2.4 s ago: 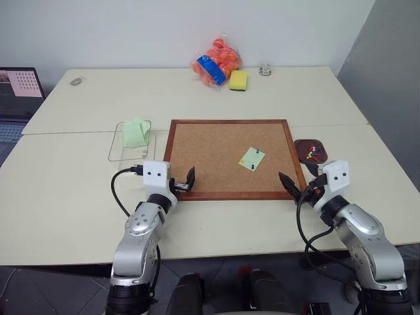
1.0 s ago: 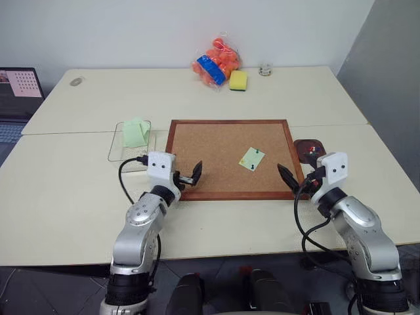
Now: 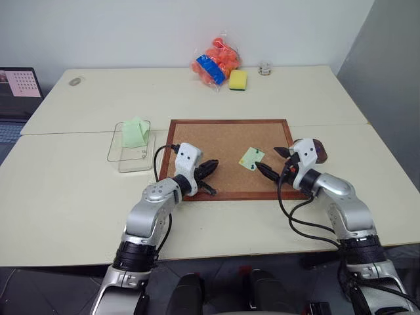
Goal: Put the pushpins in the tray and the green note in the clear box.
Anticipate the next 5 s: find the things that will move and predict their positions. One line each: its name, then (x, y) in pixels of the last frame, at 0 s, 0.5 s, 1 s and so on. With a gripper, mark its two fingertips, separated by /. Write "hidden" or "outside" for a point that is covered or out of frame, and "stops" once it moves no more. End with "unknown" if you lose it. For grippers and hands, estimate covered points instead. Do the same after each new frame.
green pushpin: (257, 152) (259, 152) (260, 152) (260, 152) (260, 152) (260, 151) (257, 146) (267, 143) hidden hidden hidden
right gripper: (255, 162)/(274, 148) (251, 159)/(269, 146) (246, 156)/(264, 146) (250, 152)/(261, 147) (255, 151)/(259, 148) (258, 149)/(259, 147) (255, 145)/(257, 143) (265, 142)/(267, 140) (302, 141)/(304, 140) (307, 142)/(312, 140) (299, 135)/(322, 131)

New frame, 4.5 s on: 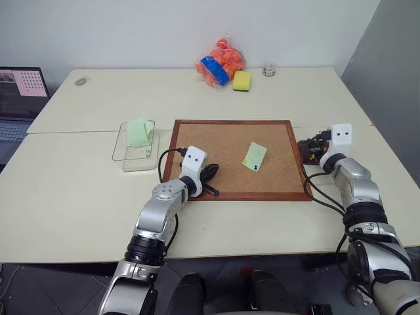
blue pushpin: (255, 167) (255, 167) (255, 167) (255, 167) (255, 167) (255, 167) (253, 167) (272, 152) (290, 138) hidden hidden
right gripper: (307, 142)/(312, 140) (299, 135)/(322, 131) (266, 164)/(283, 151) (246, 169)/(261, 156) (240, 173)/(254, 160) (245, 171)/(251, 163) (250, 166)/(251, 164) (269, 151)/(271, 149) (287, 136)/(290, 135) (305, 139)/(308, 138) (301, 141)/(319, 138)

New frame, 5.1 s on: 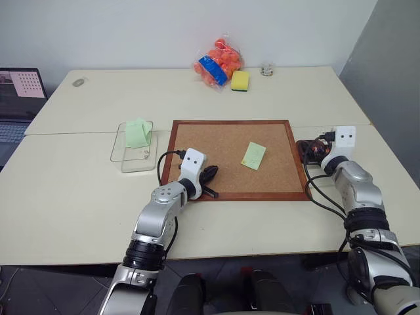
green paper note: (254, 156) (254, 156) (253, 156) (252, 158) (251, 158) (250, 155) (251, 155) (259, 153) (265, 152) (262, 148) (254, 145)
yellow pushpin: (243, 162) (243, 162) (243, 162) (241, 162) (241, 162) (240, 161) (240, 159) (245, 156) (249, 152) (246, 146) (237, 140)
left gripper: (217, 165)/(219, 167) (217, 166)/(219, 167) (215, 166)/(217, 167) (214, 167)/(216, 168) (213, 166)/(215, 168) (213, 167)/(215, 168) (214, 167)/(216, 168) (215, 166)/(217, 168) (217, 166)/(222, 168) (219, 163)/(236, 167) (221, 159)/(241, 163)
right gripper: (300, 142)/(322, 137) (264, 155)/(284, 144) (239, 172)/(255, 157) (231, 169)/(246, 154) (228, 168)/(241, 154) (231, 163)/(237, 157) (237, 158)/(239, 156) (242, 155)/(244, 152) (246, 152)/(248, 149) (243, 145)/(245, 142) (234, 139)/(236, 137)

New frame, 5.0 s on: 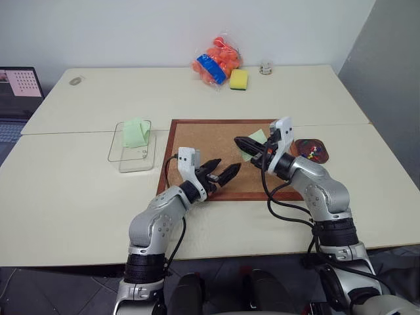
green paper note: (254, 145) (251, 148) (250, 148) (249, 148) (245, 149) (246, 151) (245, 149) (255, 160) (257, 164) (245, 158) (189, 128)
yellow pushpin: (237, 140) (235, 144) (233, 144) (232, 144) (235, 142) (240, 137) (255, 130) hidden hidden hidden hidden
left gripper: (221, 159)/(241, 163) (227, 154)/(245, 158) (236, 157)/(244, 159) (240, 157)/(243, 158) (235, 153)/(238, 154) (235, 155)/(237, 156) (233, 153)/(235, 155) (242, 162)/(244, 164) (244, 165)/(246, 166) (231, 160)/(234, 161) (175, 133)/(178, 133)
right gripper: (234, 139)/(236, 137) (232, 142)/(234, 140) (230, 143)/(232, 141) (230, 143)/(231, 141) (232, 140)/(234, 138) (238, 136)/(240, 134) (253, 129)/(255, 127) (297, 137)/(300, 135) (303, 138)/(314, 136) (292, 137)/(314, 133) (257, 142)/(277, 130)

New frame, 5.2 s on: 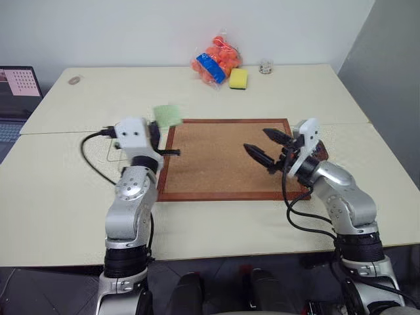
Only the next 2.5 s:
green paper note: (167, 116) (121, 128) (126, 134) (132, 135) stops
left gripper: (153, 122)/(156, 121) (112, 136)/(117, 136) (103, 142)/(126, 138) (92, 147)/(128, 140) (102, 140)/(139, 135) (108, 137)/(145, 133)
right gripper: (243, 144)/(262, 129) (231, 149)/(249, 132) (232, 148)/(250, 131) stops

